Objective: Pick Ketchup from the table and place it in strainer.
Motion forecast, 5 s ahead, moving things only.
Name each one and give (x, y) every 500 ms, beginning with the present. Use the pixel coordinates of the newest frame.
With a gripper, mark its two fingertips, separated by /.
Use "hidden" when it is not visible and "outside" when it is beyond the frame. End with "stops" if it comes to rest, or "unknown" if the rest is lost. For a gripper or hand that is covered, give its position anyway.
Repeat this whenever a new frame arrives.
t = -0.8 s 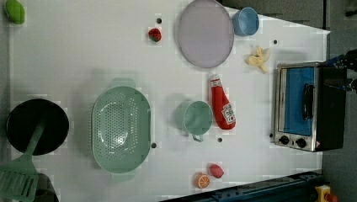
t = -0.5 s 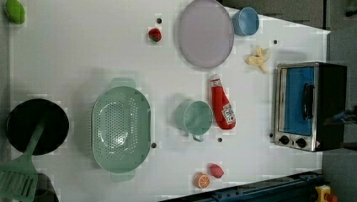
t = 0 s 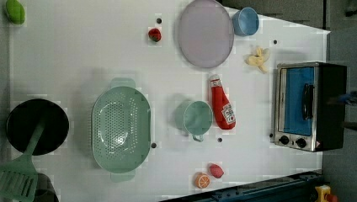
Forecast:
red ketchup bottle: (223, 104) (223, 104) (223, 104) (223, 104) (224, 105) (231, 106) (247, 102) (258, 90) (190, 109) (139, 129) (121, 131)
black two-finger robot gripper: (328, 101)/(341, 125) (278, 104)/(290, 115) (232, 106)/(242, 105) (222, 106)/(234, 105) (214, 111)/(230, 109) (222, 113)/(237, 111) (236, 110)/(253, 109) (244, 101)/(265, 105) (175, 120)/(196, 124) (125, 140)/(145, 142) (117, 138)/(132, 139)

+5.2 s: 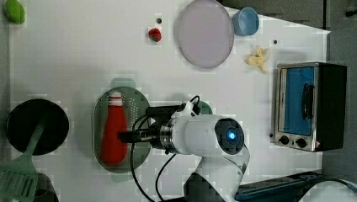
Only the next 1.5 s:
black two-finger robot gripper: (118, 136)/(131, 137) (148, 120)/(158, 124) (221, 104)/(231, 117) (294, 87)/(303, 110)

